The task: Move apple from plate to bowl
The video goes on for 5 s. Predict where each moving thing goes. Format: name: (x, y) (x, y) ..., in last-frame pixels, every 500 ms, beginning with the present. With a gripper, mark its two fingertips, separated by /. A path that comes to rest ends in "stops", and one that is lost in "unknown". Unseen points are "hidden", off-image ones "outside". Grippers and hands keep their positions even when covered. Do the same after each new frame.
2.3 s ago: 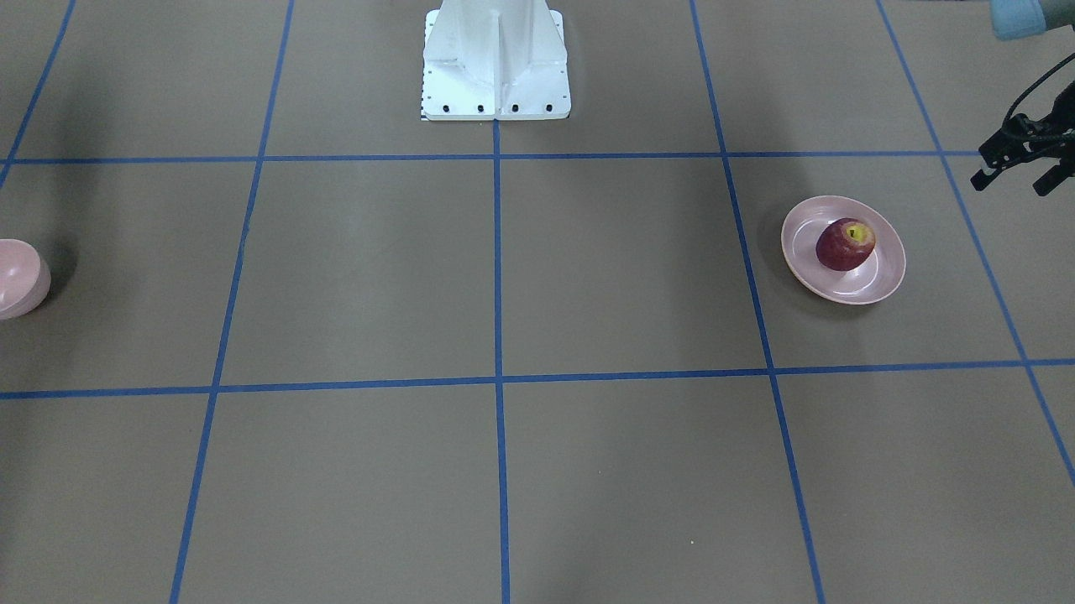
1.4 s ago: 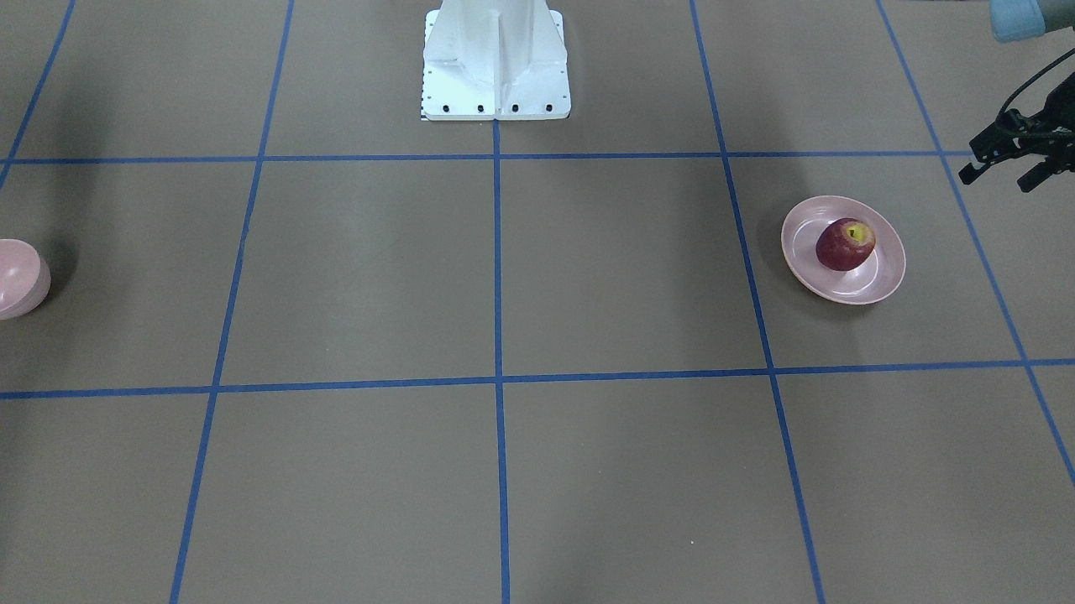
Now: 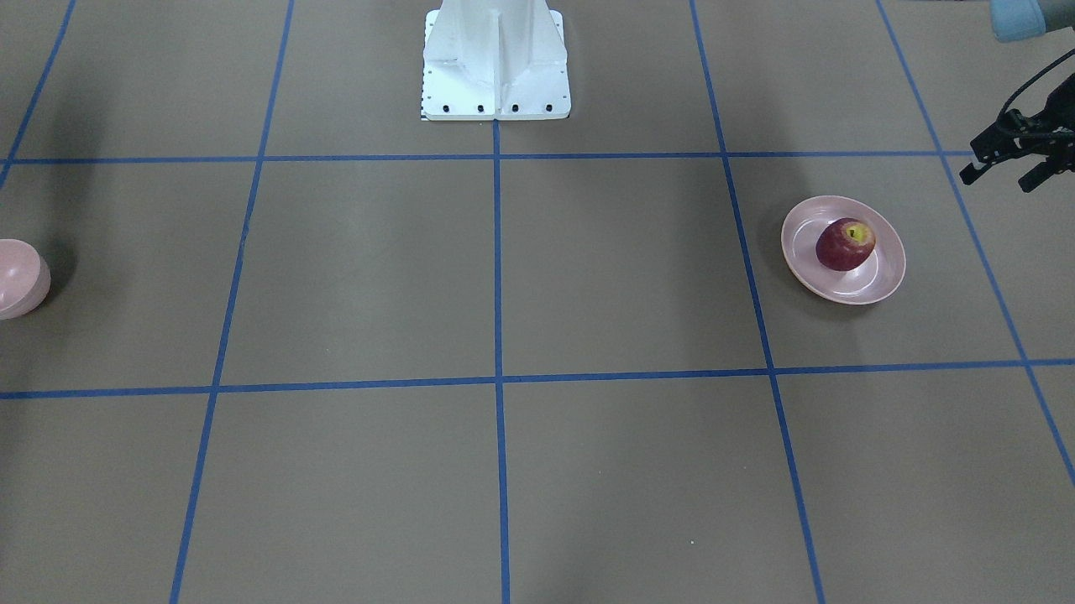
pink bowl: (8, 279) (8, 279) (8, 279) (8, 279) (8, 279) (74, 282) (139, 286) (247, 293) (371, 301) (495, 309) (509, 313)
robot's left gripper: (1020, 189)/(965, 181) (1018, 189)/(963, 181) (1020, 185)/(965, 178) (1026, 192)/(970, 186) (1029, 193)/(972, 188) (1028, 190)/(971, 184) (1029, 188)/(972, 182) (1031, 189)/(974, 185) (1043, 197)/(986, 197) (1045, 198)/(987, 198) (1034, 202)/(977, 202)
robot's right gripper: outside outside outside outside outside outside (72, 291)/(70, 292) (292, 303)/(289, 303) (446, 303)/(443, 303) (473, 310)/(470, 310) (481, 310)/(459, 309)

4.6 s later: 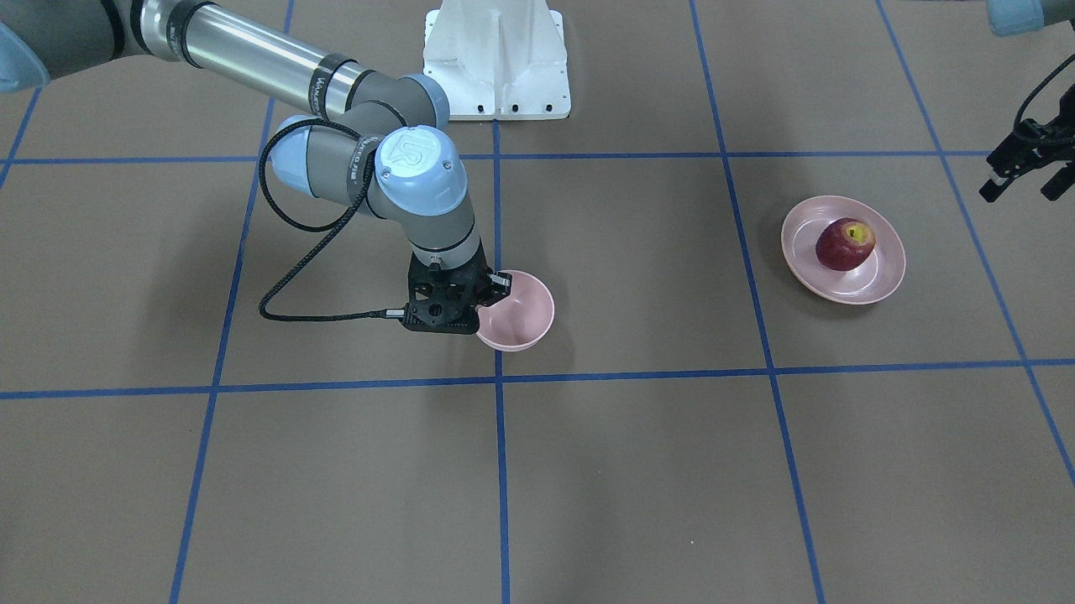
red apple: (845, 243) (845, 243) (845, 243) (845, 243) (845, 243) (845, 243) (816, 242) (766, 239) (631, 256) (523, 286) (497, 303)
robot's left gripper: (1045, 198)/(987, 199) (1027, 204)/(970, 205) (941, 220)/(884, 219) (894, 236)/(839, 233) (881, 249)/(827, 249) (875, 249)/(821, 248) (864, 247)/(817, 246) (826, 235)/(780, 233) (657, 247)/(606, 252) (528, 283)/(476, 290) (521, 300)/(469, 305)
robot's right gripper: (472, 310)/(470, 310) (487, 309)/(454, 307) (419, 285)/(358, 283) (334, 283)/(271, 287) (319, 285)/(256, 288) (319, 285)/(256, 288) (315, 285)/(252, 289) (206, 280)/(139, 285) (59, 279)/outside (40, 282)/outside (42, 282)/outside

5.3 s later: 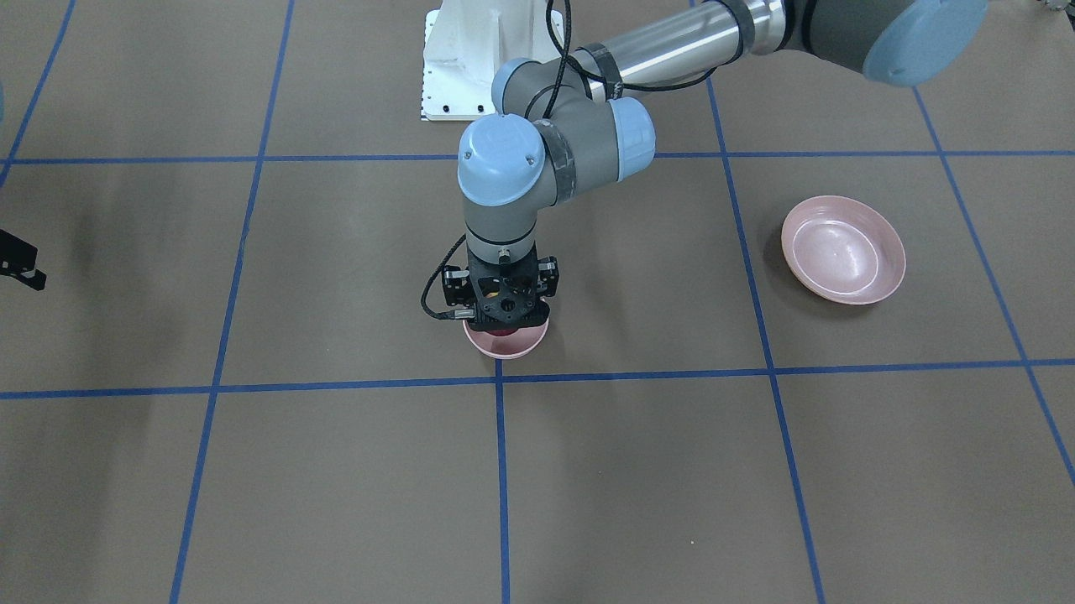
robot's left gripper: (527, 306)/(475, 310) (538, 308)/(480, 313) (572, 299)/(511, 303) (780, 273)/(715, 263) (1000, 242)/(932, 226) (1064, 240)/(994, 224) (1073, 241)/(1002, 226) stops
robot's right gripper: (41, 285)/outside (42, 286)/outside (44, 290)/outside (43, 293)/outside (33, 290)/outside (16, 291)/outside (1, 291)/outside outside outside outside outside

